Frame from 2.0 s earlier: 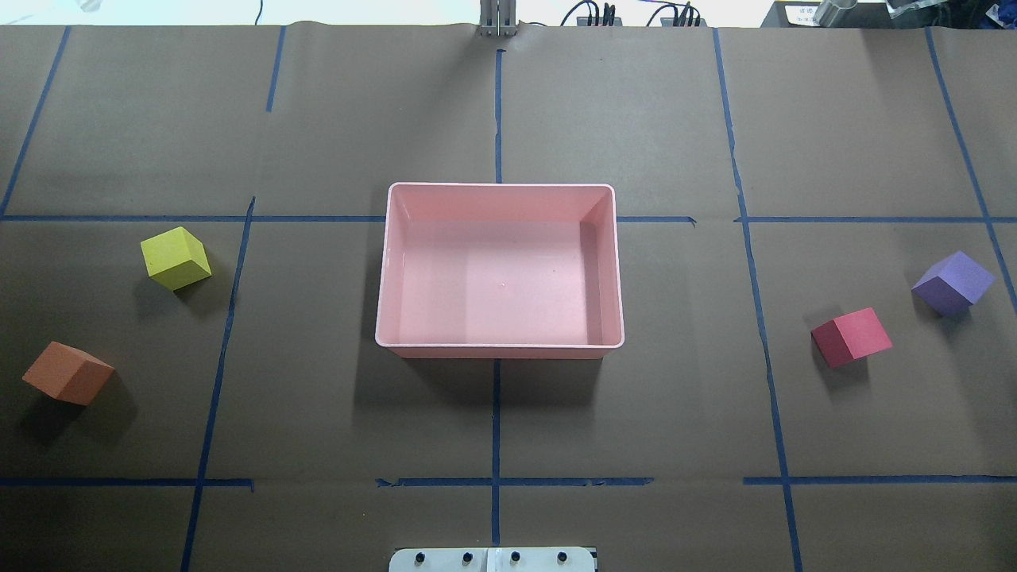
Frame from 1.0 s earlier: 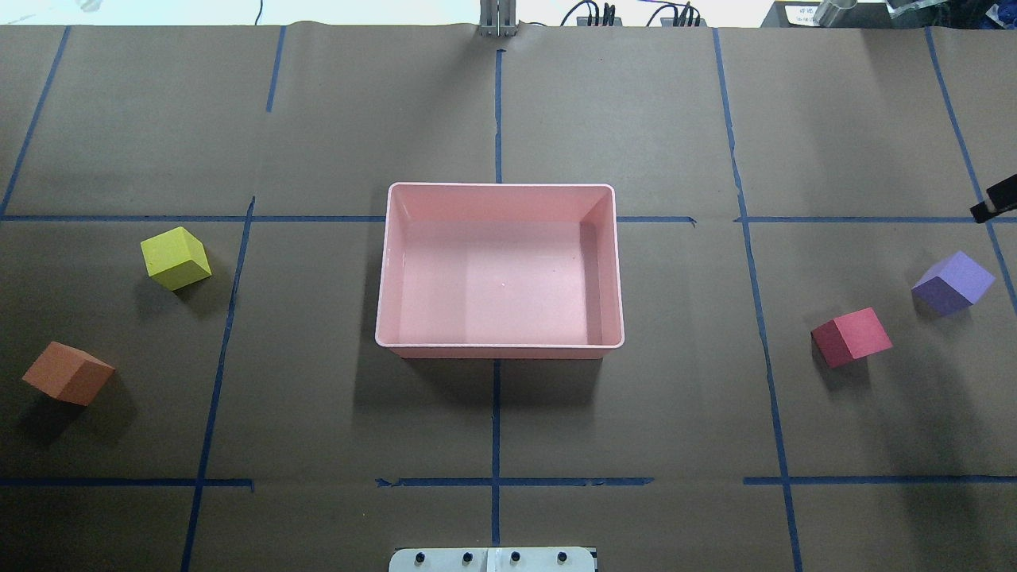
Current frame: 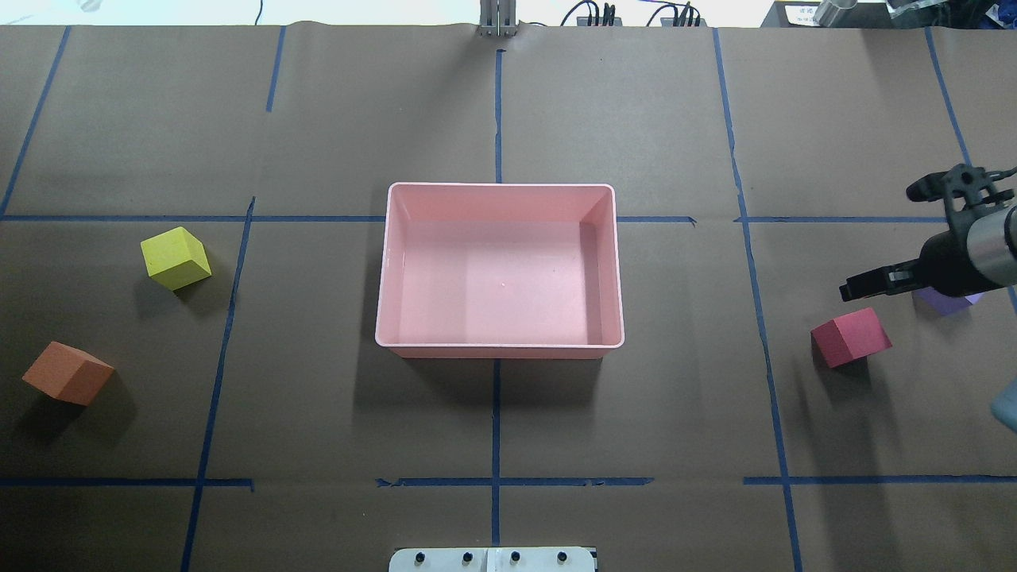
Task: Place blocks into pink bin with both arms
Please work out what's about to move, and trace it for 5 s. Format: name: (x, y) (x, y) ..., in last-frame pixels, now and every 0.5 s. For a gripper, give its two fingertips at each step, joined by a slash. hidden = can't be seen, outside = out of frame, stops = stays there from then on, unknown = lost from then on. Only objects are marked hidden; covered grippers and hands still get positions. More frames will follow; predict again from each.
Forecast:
red block: (852, 337) (852, 337) (832, 327) (773, 299) (714, 270) (575, 243) (542, 270) stops
robot's left gripper: outside outside outside outside outside outside outside outside outside/(52, 224) (75, 259)/(141, 241) (115, 261)/(177, 243)
robot's right gripper: (839, 298)/(894, 288) (825, 328)/(879, 316) (823, 348)/(869, 337) (798, 333)/(833, 323) (690, 278)/(731, 274) (556, 244)/(602, 247) (527, 225)/(595, 232) (619, 180)/(686, 179) (765, 134)/(828, 122) (917, 102)/(971, 79) (987, 92)/outside

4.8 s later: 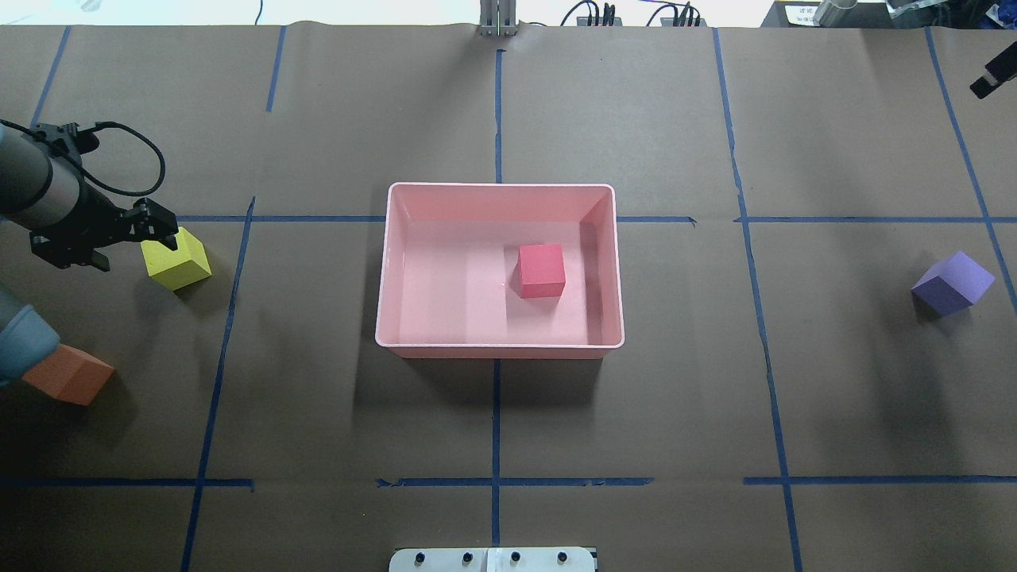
yellow block: (176, 257) (176, 257) (176, 257) (176, 258) (179, 258) (220, 229) (287, 185) (386, 198) (453, 224) (467, 230) (467, 230)
robot's left gripper: (107, 264)/(170, 244) (124, 258)/(184, 240) (130, 259)/(189, 241) (140, 266)/(197, 250) (165, 260)/(202, 249) (219, 219)/(254, 210) (293, 172)/(329, 163) (388, 194)/(426, 186) (397, 209)/(462, 197) stops
robot's right gripper: (975, 92)/outside (992, 93)/outside (994, 94)/outside (995, 96)/outside (997, 100)/outside outside outside outside (1003, 205)/outside (950, 252)/(990, 225) (947, 288)/(982, 256)

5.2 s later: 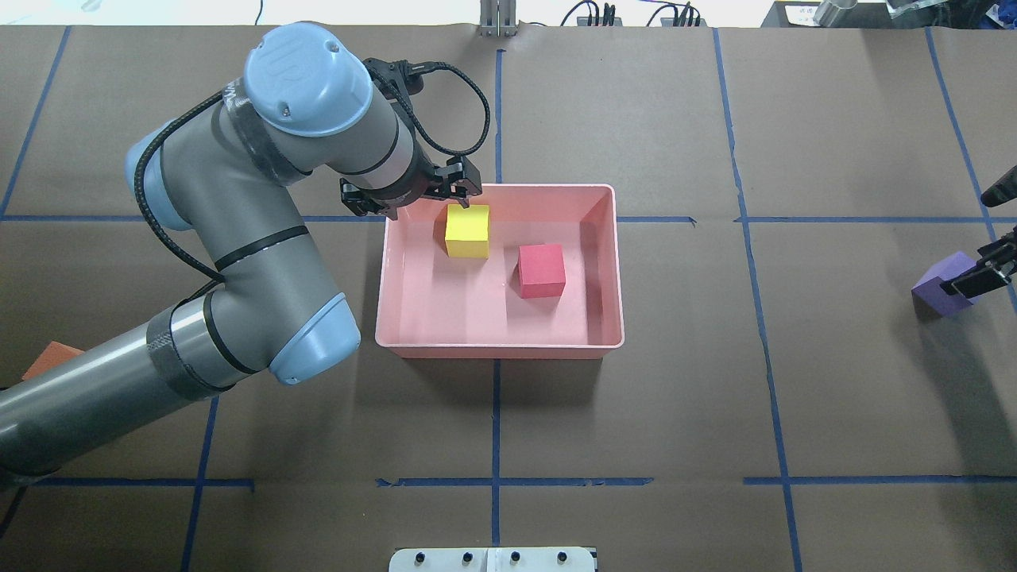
purple block: (953, 283) (936, 263) (919, 243) (866, 207) (747, 204) (633, 238) (527, 275) (479, 302) (477, 306) (483, 301) (485, 299)
robot's left gripper: (396, 211)/(461, 200) (357, 214)/(421, 213) (218, 165)/(278, 186) (46, 175)/(100, 206) outside outside outside/(10, 294) outside/(44, 313) (4, 311)/(49, 345) (23, 328)/(70, 361) (25, 336)/(73, 368)
robot's right gripper: (946, 293)/(979, 262) (941, 289)/(964, 268) (918, 267)/(943, 247) (847, 212)/(884, 201) (714, 200)/(759, 200) (572, 246)/(620, 252) (473, 272)/(520, 279) (461, 281)/(530, 289) (518, 266)/(589, 268) (553, 256)/(624, 257) (559, 257)/(630, 258)

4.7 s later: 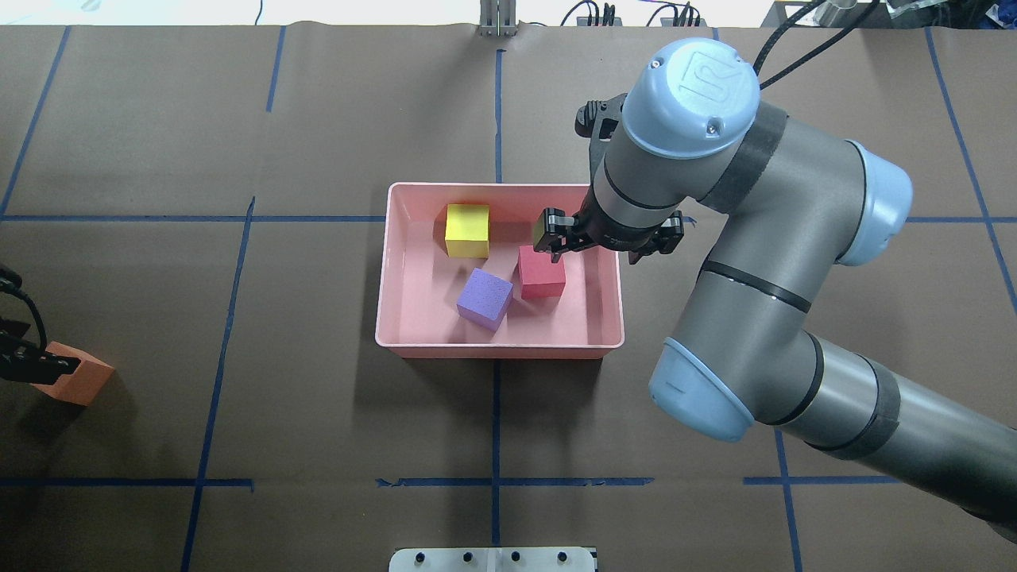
orange block: (68, 372) (68, 372) (68, 372) (70, 373) (92, 362) (157, 316) (278, 256) (407, 231) (427, 268) (432, 276) (432, 276)
robot's left gripper: (25, 331)/(72, 364) (25, 338)/(72, 370) (31, 347)/(78, 378) (57, 359)/(99, 387) (83, 368)/(110, 386) (175, 288)/(210, 303) (319, 233)/(363, 241) (373, 199)/(434, 207) (291, 161)/(358, 179) (109, 118)/(168, 148) outside
robot's right gripper: (556, 256)/(627, 257) (560, 257)/(631, 258) (569, 262)/(639, 263) (576, 265)/(646, 265) (595, 246)/(665, 244) (715, 207)/(781, 191) (891, 201)/(951, 175) (1000, 225)/outside outside outside outside

